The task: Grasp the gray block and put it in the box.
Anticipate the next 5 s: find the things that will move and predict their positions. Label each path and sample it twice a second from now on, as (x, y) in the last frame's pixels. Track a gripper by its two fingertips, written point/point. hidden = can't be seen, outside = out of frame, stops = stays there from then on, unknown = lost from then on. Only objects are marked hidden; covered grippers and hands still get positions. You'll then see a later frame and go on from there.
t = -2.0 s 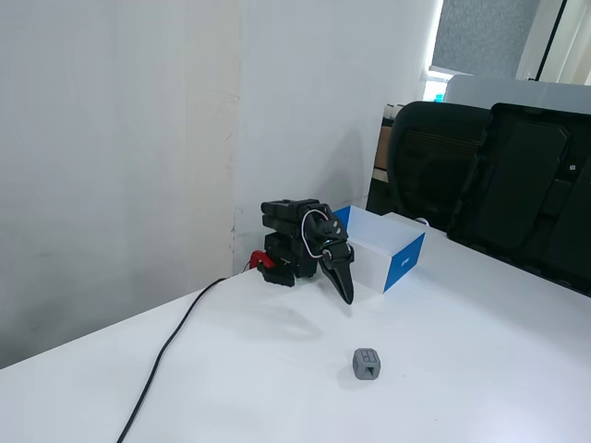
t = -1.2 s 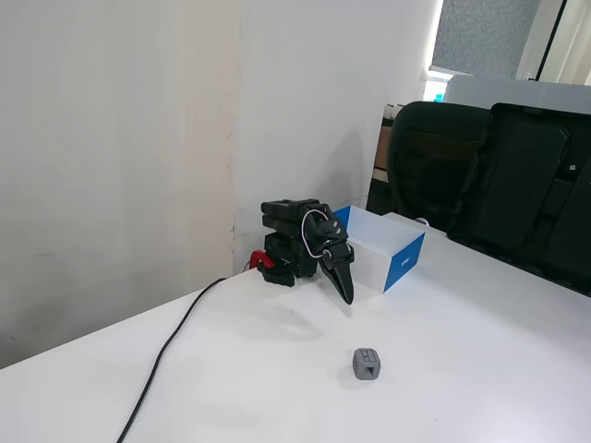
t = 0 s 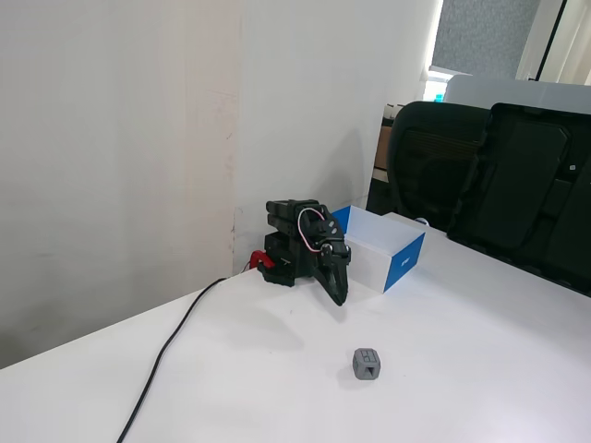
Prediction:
black gripper: (339, 305)/(343, 304) (339, 306)/(346, 304) (336, 306)/(365, 298) (341, 294)/(368, 293) (332, 311)/(358, 306) (329, 321)/(357, 316) (332, 334)/(363, 327) (336, 347)/(371, 338) (348, 351)/(381, 341) (352, 360)/(385, 348) (347, 365)/(377, 353)

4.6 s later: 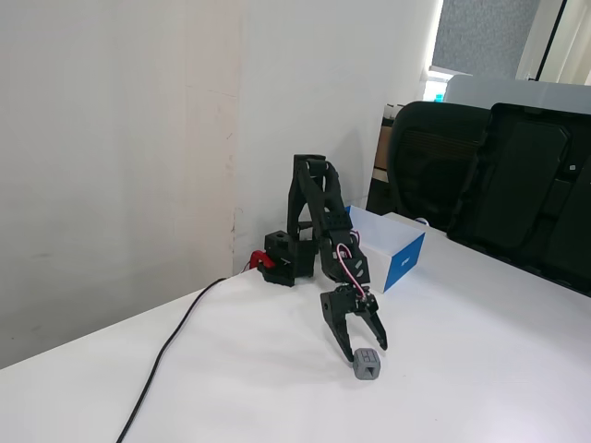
gray block: (367, 364) (361, 367) (355, 371) (356, 362) (361, 331) (371, 302) (380, 271) (385, 238) (391, 206) (398, 197) (398, 215)
black gripper: (352, 362)/(385, 350) (345, 366)/(375, 354) (339, 369)/(366, 358) (339, 359)/(366, 349) (346, 328)/(372, 320) (357, 299)/(383, 293) (367, 270)/(390, 263) (373, 239)/(392, 230) (380, 209)/(395, 197) (388, 199)/(402, 189) (392, 200)/(405, 190)

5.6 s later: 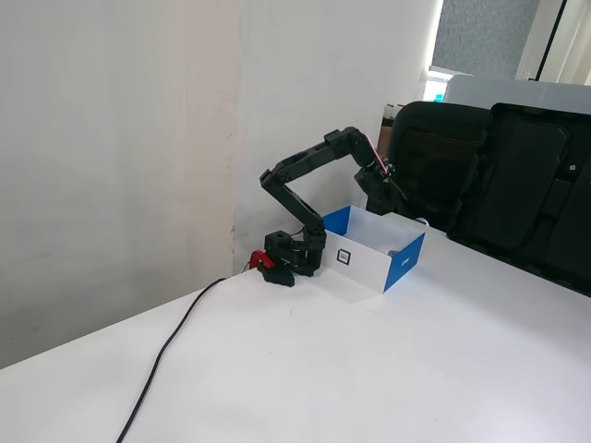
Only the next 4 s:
black gripper: (395, 210)/(406, 199) (387, 217)/(393, 213) (375, 229)/(380, 226) (366, 243)/(371, 239) (366, 263)/(371, 259) (366, 283)/(370, 279) (364, 291)/(369, 288) (362, 297)/(367, 293) (361, 300)/(366, 296)

